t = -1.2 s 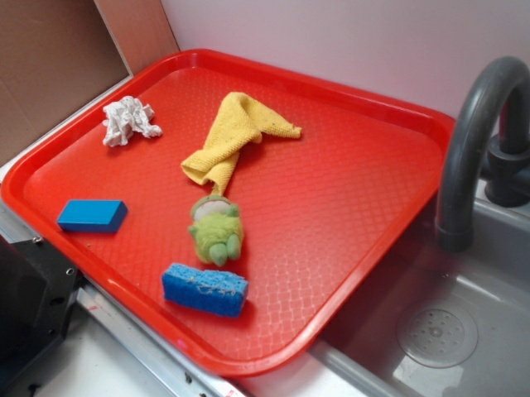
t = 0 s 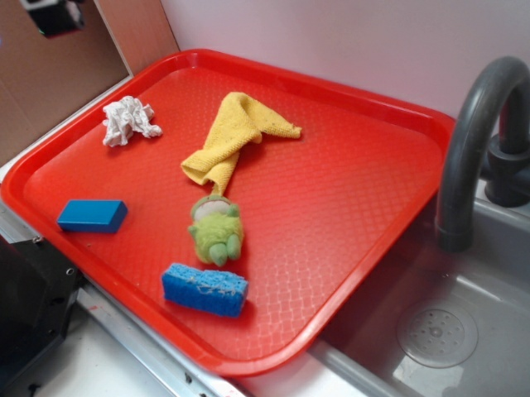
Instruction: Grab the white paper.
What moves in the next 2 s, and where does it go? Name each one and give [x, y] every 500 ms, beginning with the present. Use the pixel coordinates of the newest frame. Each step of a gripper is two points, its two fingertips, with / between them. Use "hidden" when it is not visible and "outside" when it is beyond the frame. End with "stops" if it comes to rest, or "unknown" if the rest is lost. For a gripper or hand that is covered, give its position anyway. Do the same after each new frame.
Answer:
robot's right gripper: outside/[63, 41] [55, 93]/[115, 73] [85, 120]/[137, 102] [103, 141]/[149, 121] [115, 138]/[139, 127]

